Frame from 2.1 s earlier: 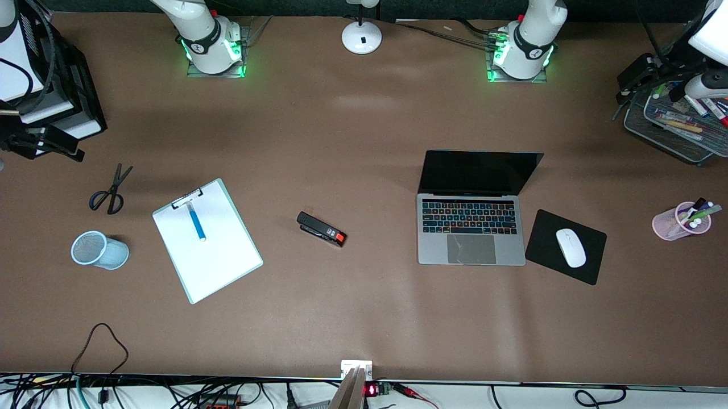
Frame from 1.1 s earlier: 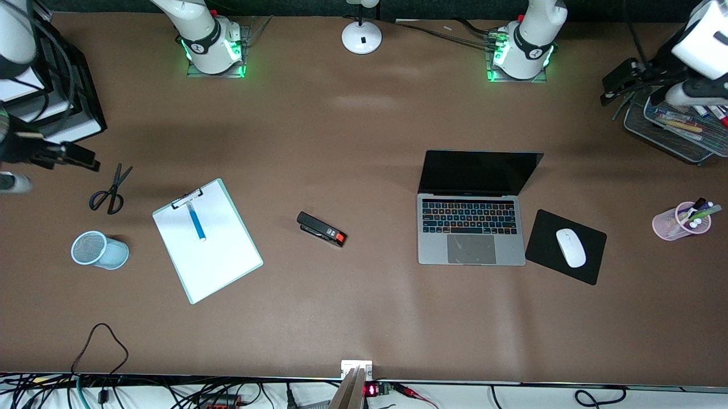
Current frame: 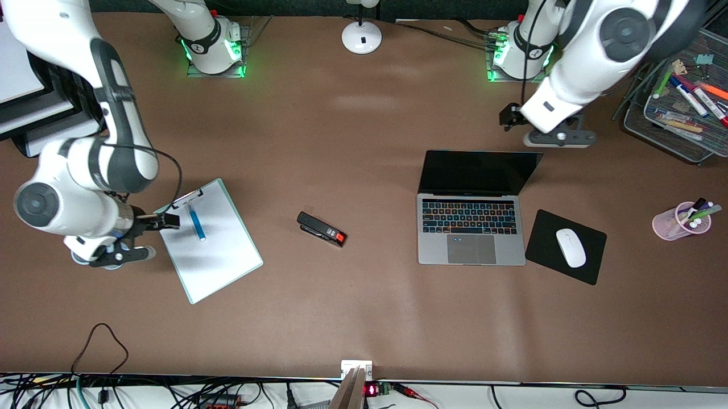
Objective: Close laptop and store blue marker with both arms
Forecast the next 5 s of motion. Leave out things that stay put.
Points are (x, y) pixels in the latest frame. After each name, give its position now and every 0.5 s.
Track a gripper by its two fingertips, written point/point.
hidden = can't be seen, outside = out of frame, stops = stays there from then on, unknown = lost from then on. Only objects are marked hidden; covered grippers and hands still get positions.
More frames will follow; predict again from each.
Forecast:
silver laptop: (474, 208) (474, 208) (474, 208) (474, 209) (474, 212) (473, 222) (472, 229) stops
blue marker: (196, 222) (196, 222) (196, 222) (196, 222) (196, 222) (196, 222) (196, 222) (195, 223) (189, 228) (156, 237) (105, 242)
robot's left gripper: (505, 128)/(543, 128) (493, 132)/(528, 133) (488, 136)/(522, 137) (474, 144)/(507, 145) (469, 159)/(501, 161) (462, 179)/(494, 181) (456, 200)/(487, 200) (456, 216)/(485, 215) (455, 223)/(483, 221) (455, 229)/(483, 226) (453, 233)/(480, 231)
robot's right gripper: (143, 232)/(176, 226) (167, 245)/(198, 233) (176, 242)/(204, 228) (182, 241)/(204, 229) (184, 242)/(202, 233) (187, 242)/(203, 233) (189, 241)/(202, 235) (193, 240)/(200, 236) (192, 245)/(197, 243) (162, 258)/(168, 255) (94, 257)/(101, 253)

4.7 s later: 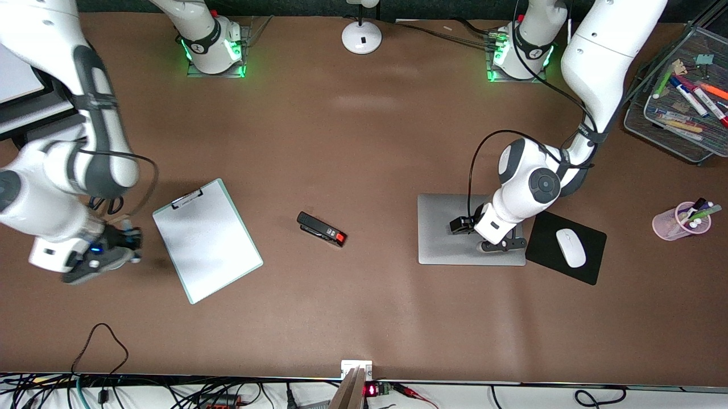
blue marker: (127, 240) (86, 244) (73, 245) (61, 235) (70, 233) (79, 235) (84, 237) (90, 239) (95, 239) (98, 242) (100, 245)
robot's left gripper: (453, 231)/(480, 228) (458, 233)/(486, 231) (477, 227)/(509, 226) (501, 217)/(538, 216) (545, 197)/(587, 194) (568, 169)/(615, 166) (591, 143)/(640, 142) (600, 122)/(650, 121) (606, 109)/(658, 109) (610, 102)/(663, 102) (606, 98)/(659, 99)
robot's right gripper: (131, 258)/(138, 255) (86, 258)/(93, 253) (77, 258)/(83, 252) (65, 246)/(70, 240) (74, 233)/(78, 226) (73, 236)/(77, 230) (87, 236)/(90, 230) (92, 235)/(95, 229) (95, 237)/(98, 231) (95, 246)/(98, 240) (101, 248)/(104, 242)

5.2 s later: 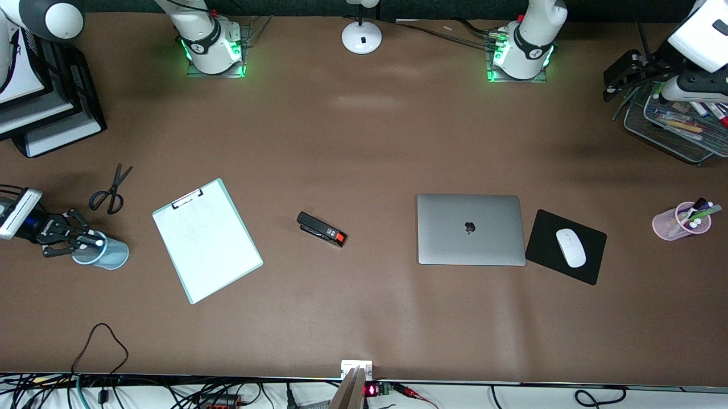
robot's right gripper: (103, 247)/(106, 242) (82, 256)/(96, 230) (54, 246)/(70, 210) (53, 235)/(69, 196) (85, 231)/(104, 192) (101, 208)/(125, 178) (103, 191)/(135, 176) (70, 174)/(114, 172) (23, 171)/(68, 171) (29, 162)/(73, 162) (27, 146)/(70, 148)

